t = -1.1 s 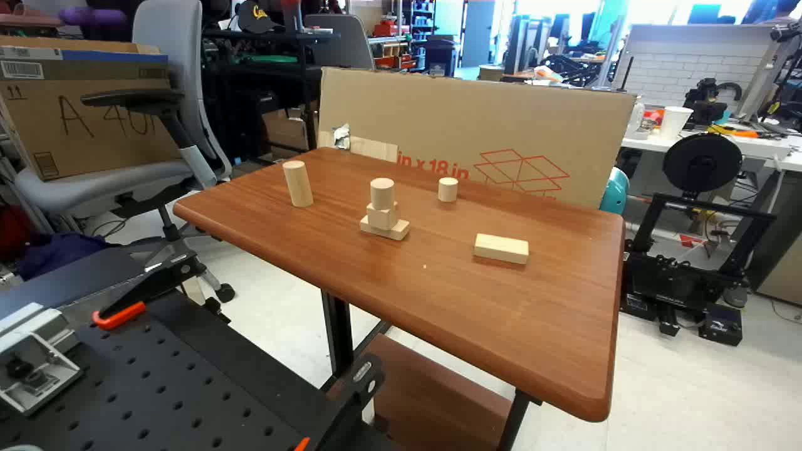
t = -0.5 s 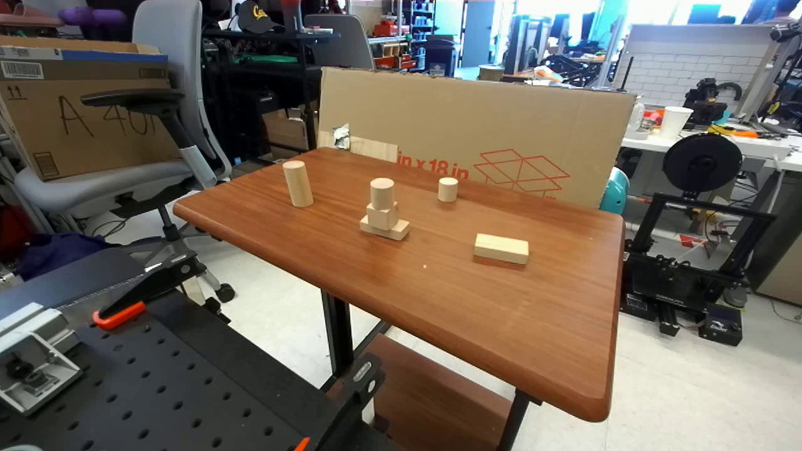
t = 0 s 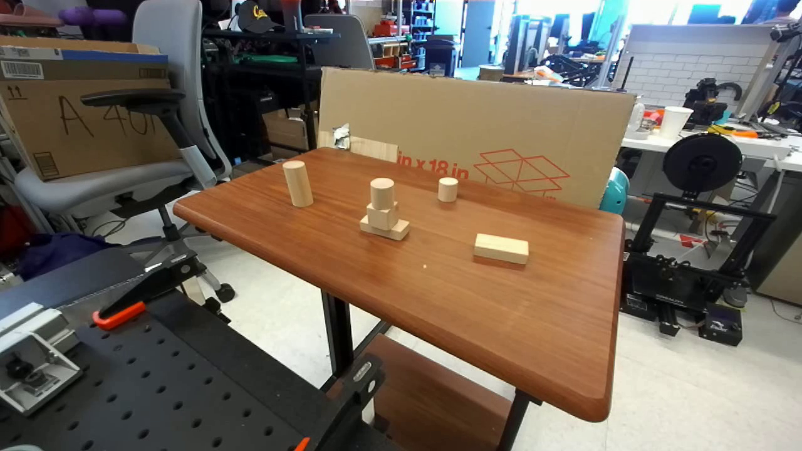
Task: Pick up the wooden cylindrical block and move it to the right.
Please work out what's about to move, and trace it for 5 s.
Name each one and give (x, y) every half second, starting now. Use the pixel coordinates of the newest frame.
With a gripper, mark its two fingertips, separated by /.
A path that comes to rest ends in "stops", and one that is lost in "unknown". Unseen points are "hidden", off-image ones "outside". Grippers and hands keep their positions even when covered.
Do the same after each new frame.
tall wooden cylinder: (298, 184) (298, 184) (298, 184) (298, 184) (298, 184) (298, 184) (298, 184) (314, 170) (334, 150) (369, 132) (420, 133)
gripper: outside outside/(206, 2) (355, 119)/(283, 114) (352, 157)/(294, 150) (324, 153)/(269, 147) (316, 169)/(264, 163) (305, 176)/(262, 172) (318, 179)/(300, 177) (326, 158)/(309, 157) (383, 127)/(365, 128) (435, 131)/(415, 131)

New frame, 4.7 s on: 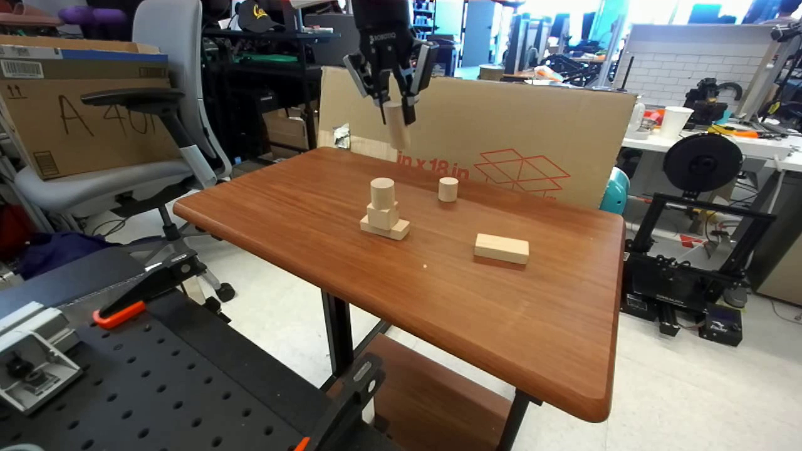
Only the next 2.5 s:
tall wooden cylinder: (397, 125) (439, 141) (461, 174) (465, 199) (466, 205) (466, 206)
gripper: (410, 124)/(391, 124) (453, 139)/(433, 139) (475, 174)/(454, 173) (481, 202)/(460, 199) (482, 208)/(458, 204) (492, 173)/(441, 169)

